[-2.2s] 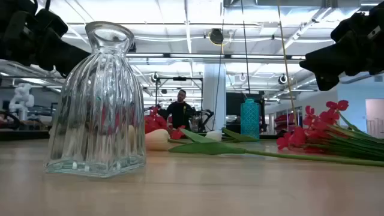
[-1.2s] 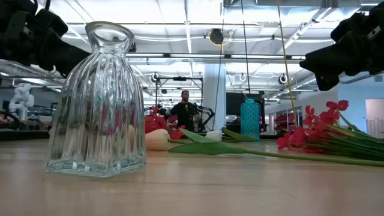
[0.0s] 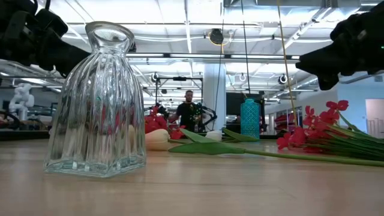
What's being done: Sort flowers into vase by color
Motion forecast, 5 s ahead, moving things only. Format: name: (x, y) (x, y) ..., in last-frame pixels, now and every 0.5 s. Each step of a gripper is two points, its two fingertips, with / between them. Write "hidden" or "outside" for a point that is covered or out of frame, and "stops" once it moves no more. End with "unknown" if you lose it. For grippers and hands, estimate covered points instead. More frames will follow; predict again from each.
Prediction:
bunch of red flowers with green stems: (333, 137) (333, 137) (333, 137) (333, 137) (333, 137) (333, 137) (333, 137) (333, 137) (333, 138) (330, 137) (322, 136)
robot's right gripper: (298, 61)/(295, 66) (294, 32)/(293, 38) (268, 0)/(272, 4) (264, 24)/(269, 27) (278, 56)/(286, 58) (301, 71)/(319, 73) (327, 95)/(350, 100) (351, 139)/(378, 141) (353, 167)/(377, 163) (347, 166)/(355, 163) (344, 165)/(346, 164)

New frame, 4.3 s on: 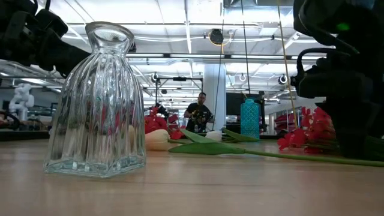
bunch of red flowers with green stems: (333, 138) (325, 136) (317, 135) (292, 94) (263, 45) (241, 14) hidden (115, 19) (107, 54) (99, 67) (101, 60)
robot's right gripper: (348, 167)/(362, 163) (347, 165)/(350, 163) (333, 163)/(334, 163) (293, 127)/(294, 127) (242, 34)/(242, 35) outside outside outside outside outside outside

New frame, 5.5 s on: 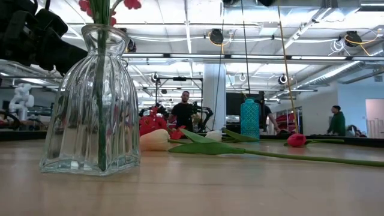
peach tulip: (225, 148) (225, 148) (226, 149) (225, 149) (224, 148) (225, 142) (227, 137) (224, 93) (217, 24) (219, 40) (232, 40)
robot's left gripper: (97, 63)/(89, 56) (97, 63)/(89, 56) (97, 63)/(89, 56) (97, 63)/(89, 56) (97, 63)/(89, 56) (97, 63)/(89, 56) (97, 63)/(89, 57) (97, 63)/(90, 57) (97, 63)/(90, 56) (97, 63)/(90, 56) (102, 55)/(99, 49)
robot's right gripper: outside/(225, 5) (233, 83)/(234, 88) (230, 153)/(232, 148) (235, 144)/(238, 143) (217, 131)/(224, 133) (224, 147)/(230, 147) (245, 166)/(245, 165) (230, 67)/(230, 67) (214, 25)/(214, 25) (212, 41)/(212, 41) (233, 41)/(233, 41)

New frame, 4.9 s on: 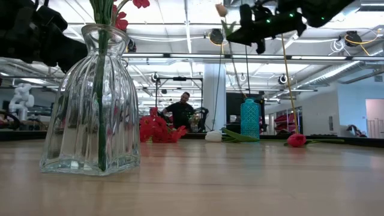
peach tulip: (230, 40) (239, 42) (236, 48) (238, 56) (240, 64) (242, 69) stops
robot's left gripper: (100, 58)/(94, 51) (104, 58)/(102, 51) (105, 64)/(104, 58) (105, 65)/(105, 58) (105, 65)/(105, 59) (104, 67)/(105, 61) (101, 78)/(103, 72) (107, 50)/(107, 50) (105, 25)/(105, 25) outside outside
robot's right gripper: (228, 40)/(228, 40) (238, 45)/(238, 45) (232, 54)/(232, 54) (237, 61)/(237, 61) (239, 72)/(239, 73) (246, 72)/(248, 75) (268, 51)/(270, 54) (304, 69)/(304, 69) (309, 83)/(309, 83) (313, 83)/(313, 83) (303, 81)/(303, 81)

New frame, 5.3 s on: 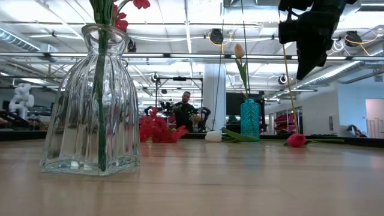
robot's left gripper: outside outside outside outside outside outside outside outside (57, 51)/(57, 51) (86, 24)/(86, 24) (79, 35)/(79, 35)
robot's right gripper: (299, 79)/(299, 79) (293, 77)/(293, 77) (293, 77)/(293, 77) (291, 77)/(291, 77) (288, 78)/(288, 78) (288, 78)/(288, 78) (287, 77)/(287, 77) (287, 77)/(287, 77) (285, 77)/(285, 77) (278, 73)/(278, 73) (275, 72)/(275, 72)

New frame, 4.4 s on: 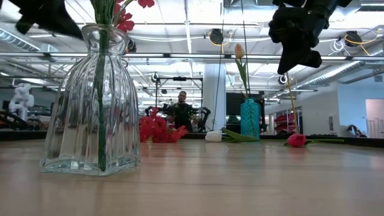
red tulip: hidden hidden (69, 137) (69, 137) (69, 137) (69, 137) (69, 137) (69, 137) (71, 135) (76, 130) (81, 125)
robot's left gripper: (83, 35)/(83, 35) (79, 34)/(79, 34) (70, 53)/(76, 49) (86, 71)/(95, 68) (111, 104)/(113, 103) (110, 128)/(111, 128) (120, 127)/(123, 127) (118, 128)/(122, 126) (119, 128)/(122, 127) (116, 134)/(119, 134) (122, 120)/(122, 120)
robot's right gripper: (279, 74)/(279, 74) (275, 72)/(275, 72) (274, 73)/(274, 73) (268, 80)/(268, 80) (268, 91)/(268, 91) (268, 85)/(268, 85) (268, 85)/(268, 85) (268, 85)/(268, 85) (268, 85)/(268, 85) (268, 85)/(268, 85) (270, 84)/(270, 84)

